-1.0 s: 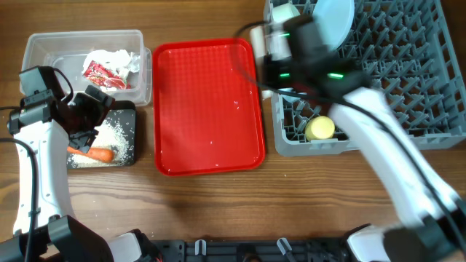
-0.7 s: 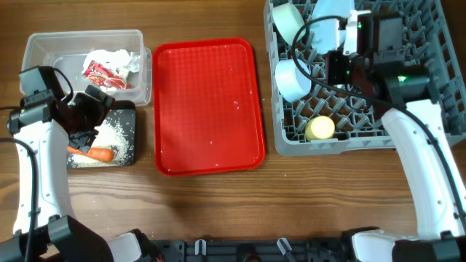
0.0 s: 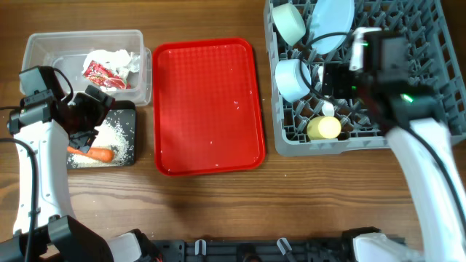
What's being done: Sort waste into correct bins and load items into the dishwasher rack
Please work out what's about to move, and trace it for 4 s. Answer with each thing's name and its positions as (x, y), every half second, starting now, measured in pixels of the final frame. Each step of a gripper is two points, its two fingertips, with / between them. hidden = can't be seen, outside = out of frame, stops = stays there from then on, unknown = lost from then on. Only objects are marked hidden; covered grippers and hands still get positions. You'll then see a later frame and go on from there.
robot's left gripper: (94, 135)/(112, 103) (94, 135)/(112, 103) (94, 135)/(112, 103) (94, 135)/(112, 103) (94, 135)/(112, 103) (115, 106)/(152, 101) (124, 137)/(159, 135) stops
robot's right gripper: (327, 71)/(370, 70) (334, 111)/(370, 115) (349, 112)/(390, 113) (324, 135)/(360, 132) stops

